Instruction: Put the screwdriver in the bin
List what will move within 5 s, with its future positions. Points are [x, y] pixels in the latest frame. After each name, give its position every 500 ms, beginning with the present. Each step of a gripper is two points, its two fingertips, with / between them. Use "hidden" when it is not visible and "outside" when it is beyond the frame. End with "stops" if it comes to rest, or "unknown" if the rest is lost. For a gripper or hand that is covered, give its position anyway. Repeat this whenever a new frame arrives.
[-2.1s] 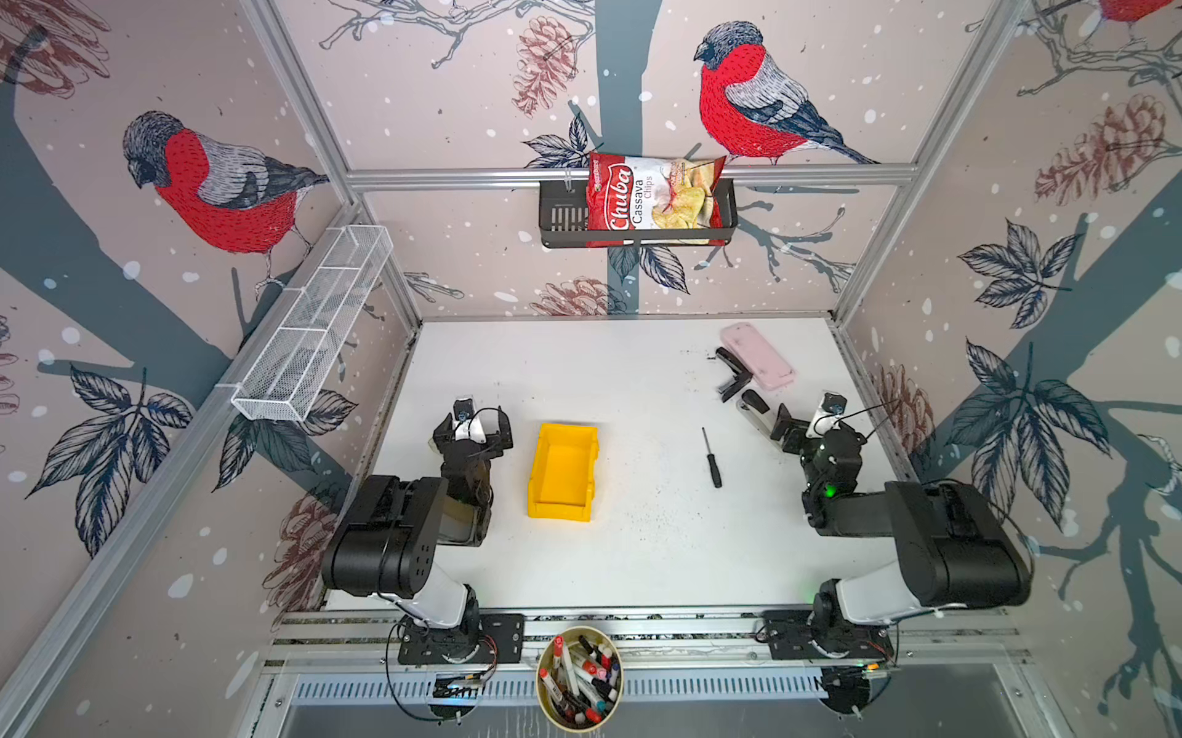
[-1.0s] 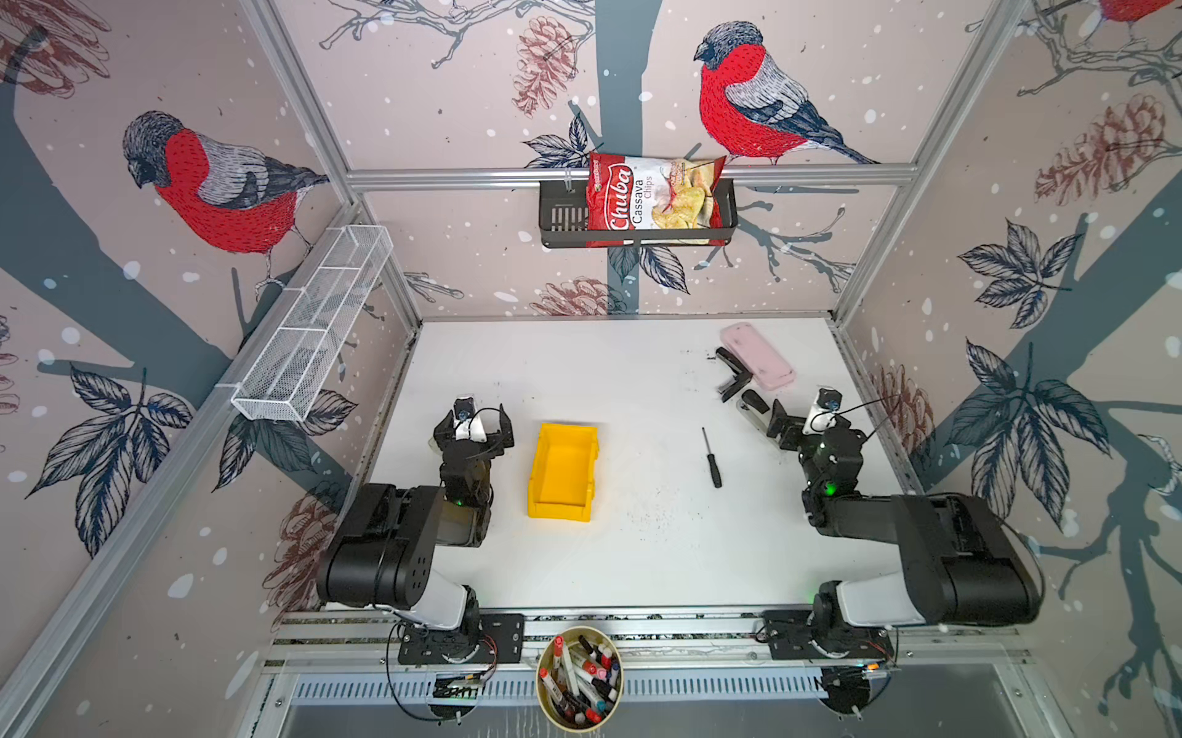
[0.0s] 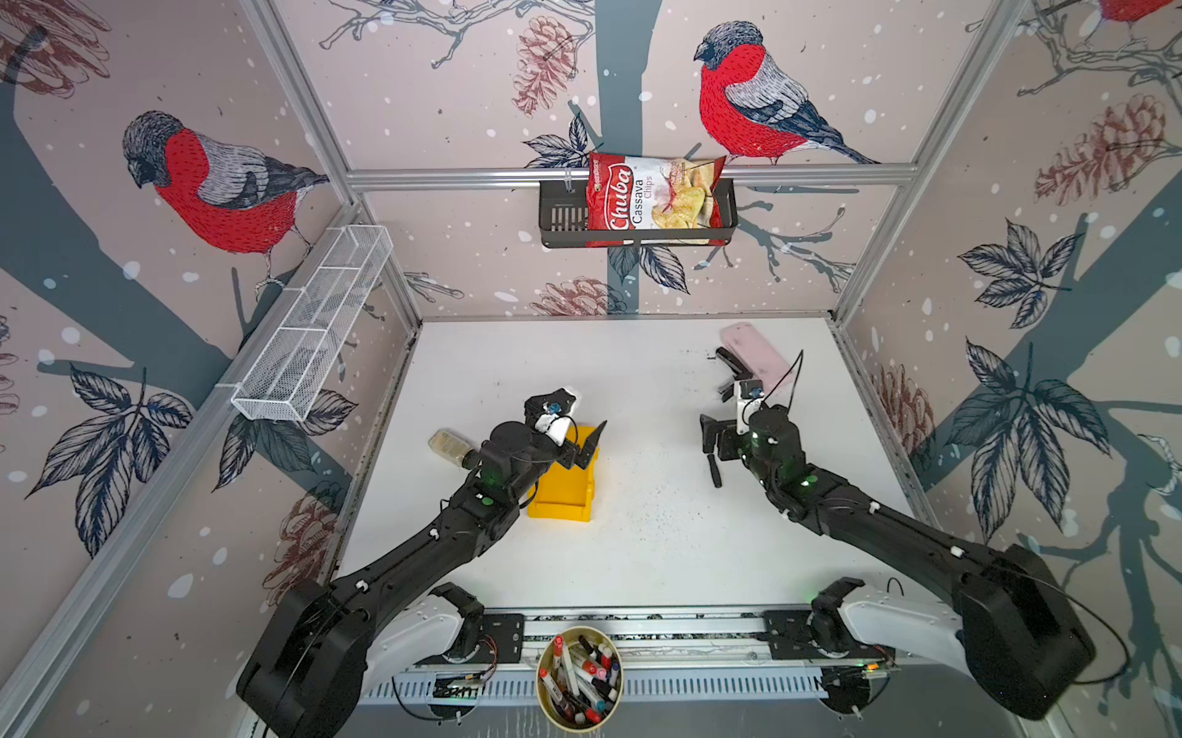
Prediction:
black-handled screwdriver: [713, 461] [713, 461] [713, 461] [713, 461] [713, 461] [713, 446] [715, 387] [695, 359] [661, 351] [647, 343] [641, 340]
left gripper: [563, 393]/[606, 421] [584, 415]/[619, 447] [604, 436]/[632, 473] [608, 441]/[635, 480] [608, 441]/[635, 480] [608, 427]/[638, 465] [615, 389]/[653, 420] [628, 370]/[662, 394] [637, 363]/[661, 380] [643, 363]/[656, 375] [643, 363]/[650, 371]
right gripper: [702, 415]/[731, 424] [695, 434]/[725, 439] [690, 452]/[718, 452] [700, 458]/[718, 458] [704, 459]/[718, 459] [704, 446]/[719, 446] [709, 385]/[721, 386] [690, 352]/[701, 356] [656, 341]/[665, 349] [644, 337]/[651, 346] [636, 338]/[645, 347]

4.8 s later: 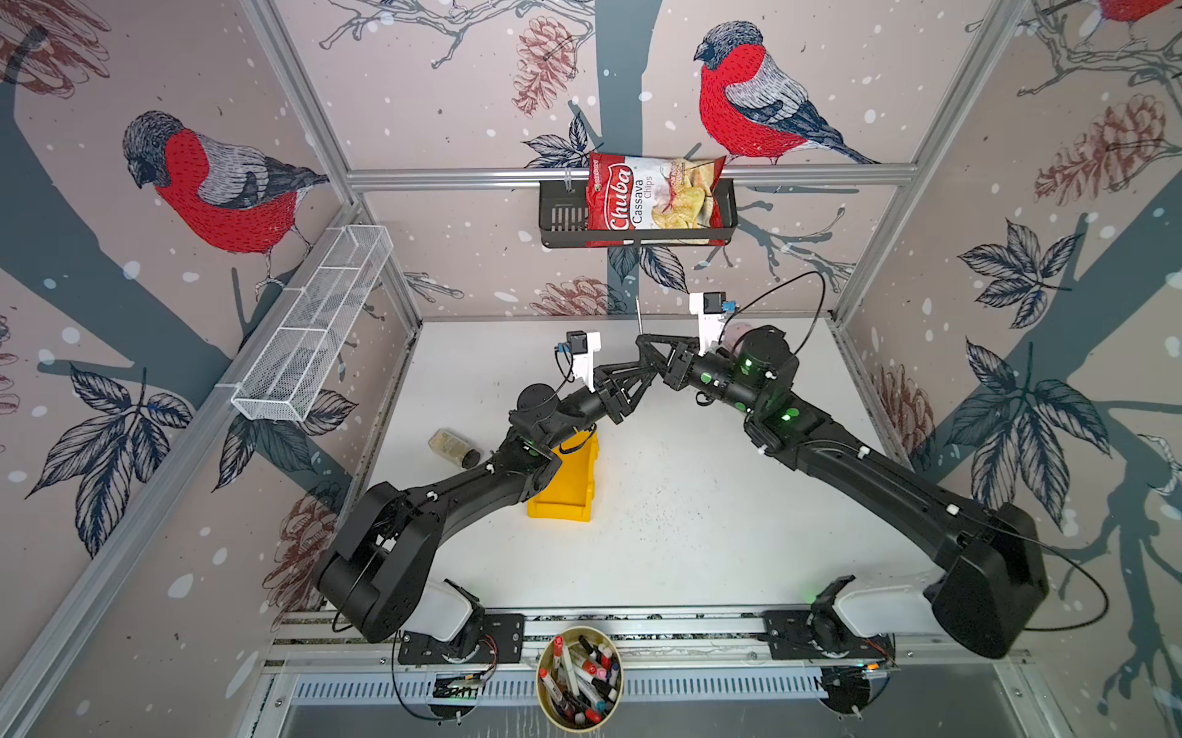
black-handled screwdriver: [641, 341] [638, 342] [616, 364] [589, 391] [565, 426] [560, 452] [561, 471] [561, 477] stops
left gripper: [645, 363]/[652, 373] [637, 364]/[645, 371] [611, 383]/[622, 390] [581, 410]/[594, 414] [556, 443]/[568, 446] [550, 467]/[562, 470] [550, 482]/[563, 486] [549, 485]/[565, 490] [537, 472]/[562, 478] [513, 447]/[548, 449] [489, 422]/[535, 421]
right gripper: [637, 338]/[645, 347] [635, 341]/[646, 347] [630, 363]/[654, 349] [621, 400]/[650, 366] [612, 444]/[632, 396] [609, 468]/[622, 416] [608, 477]/[617, 424] [608, 478]/[617, 424] [627, 465]/[641, 420] [676, 432]/[701, 410] [725, 399]/[762, 400]

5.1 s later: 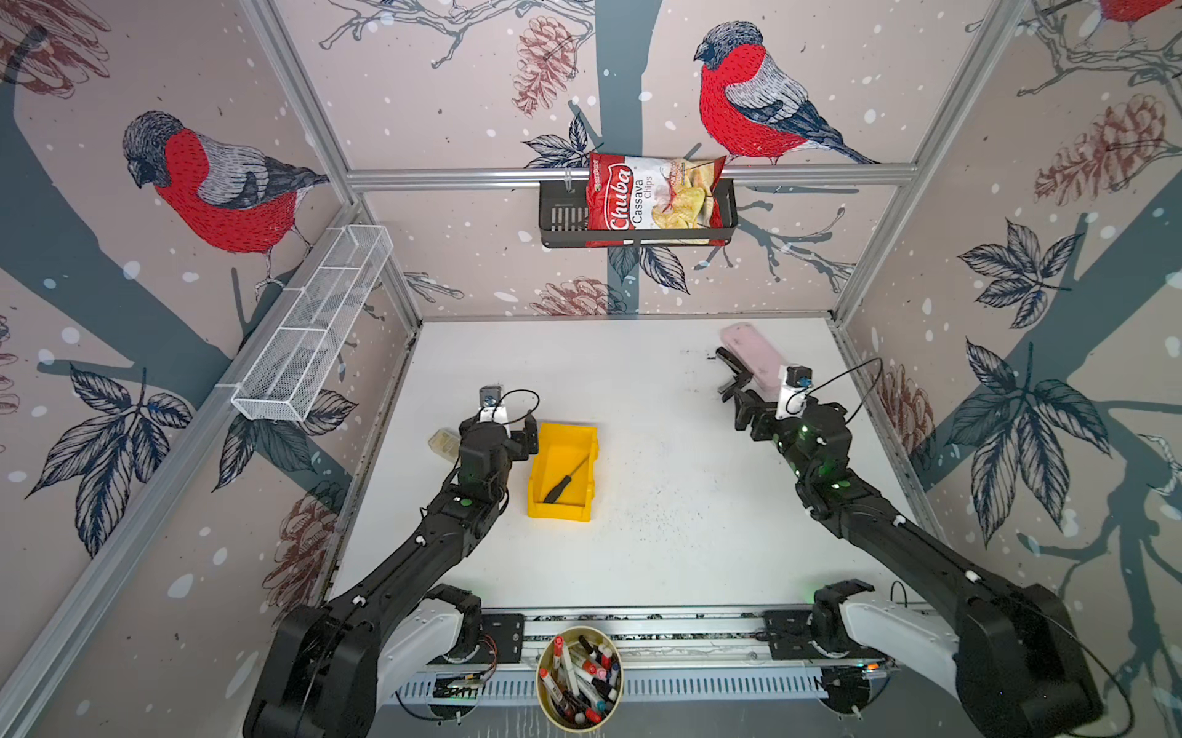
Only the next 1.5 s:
left gripper: [484, 417]/[532, 415] [469, 421]/[522, 415] [454, 424]/[512, 415] [440, 428]/[502, 415]
right gripper: [735, 393]/[774, 399] [750, 397]/[789, 403] [765, 400]/[805, 408] [779, 404]/[820, 413]

